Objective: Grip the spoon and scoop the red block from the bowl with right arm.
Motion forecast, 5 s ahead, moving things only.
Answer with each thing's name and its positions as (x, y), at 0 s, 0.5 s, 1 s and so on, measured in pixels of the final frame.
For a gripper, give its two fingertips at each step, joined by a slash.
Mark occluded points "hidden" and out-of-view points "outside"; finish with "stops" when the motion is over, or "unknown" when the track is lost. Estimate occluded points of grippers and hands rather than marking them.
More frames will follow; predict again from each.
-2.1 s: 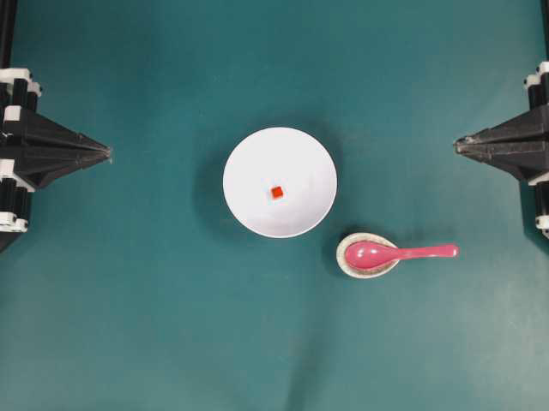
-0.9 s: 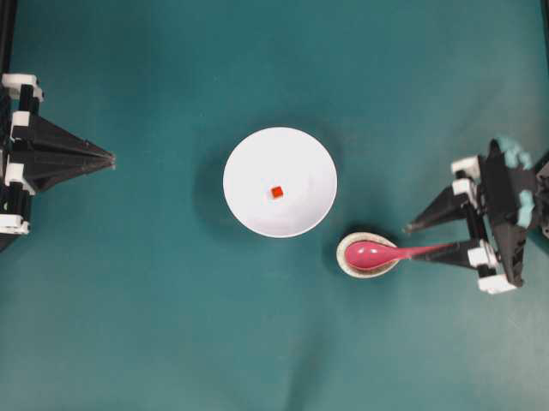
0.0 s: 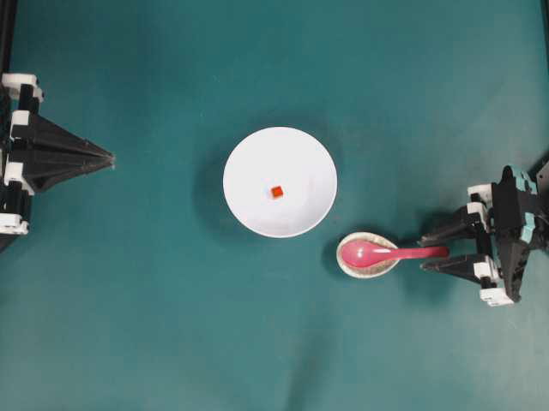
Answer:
pink spoon: (389, 253) (389, 253) (389, 253) (390, 253) (390, 253) (391, 253) (391, 253) (391, 253) (391, 253) (391, 253) (379, 248)
robot's right gripper: (432, 280)/(427, 236) (430, 272)/(427, 228) (432, 269)/(429, 232) (426, 269)/(423, 239) (434, 279)/(430, 241) (431, 278)/(425, 235) (437, 276)/(431, 232) (432, 277)/(427, 234) (427, 277)/(422, 234) (425, 268)/(422, 236) (422, 270)/(419, 239)

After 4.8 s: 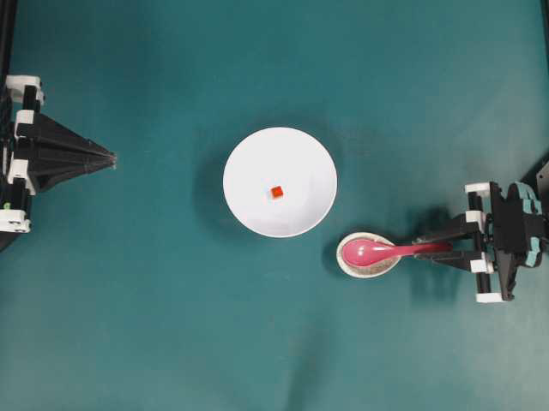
pink spoon: (390, 252) (364, 241) (342, 201) (328, 174) (323, 176) (310, 186) (292, 189) (289, 188) (287, 180) (281, 174) (276, 172)
small red block: (277, 193) (277, 193) (277, 193) (277, 193) (277, 193) (271, 192) (262, 188) (262, 179) (258, 171) (252, 167) (247, 165)
robot's right gripper: (426, 267)/(423, 236) (406, 258)/(404, 225) (365, 178)/(369, 150) (340, 172)/(344, 143) (340, 176)/(342, 147) (323, 186)/(325, 158) (306, 200)/(307, 171) (305, 195)/(307, 166) (303, 186)/(305, 157) (298, 178)/(301, 150) (294, 175)/(297, 146)

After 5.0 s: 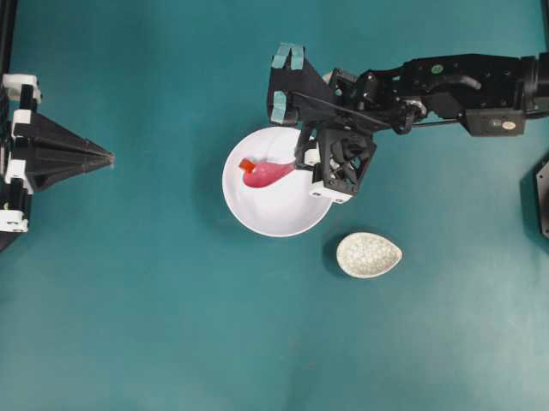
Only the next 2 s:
pink spoon: (276, 172) (281, 163) (291, 150) (301, 137) (306, 130)
small red block: (247, 165) (255, 164) (264, 149) (273, 135) (278, 127)
robot's right gripper: (294, 175)/(297, 146) (299, 170)/(303, 141) (322, 168)/(327, 138) (344, 147)/(347, 112) (348, 147)/(351, 111)

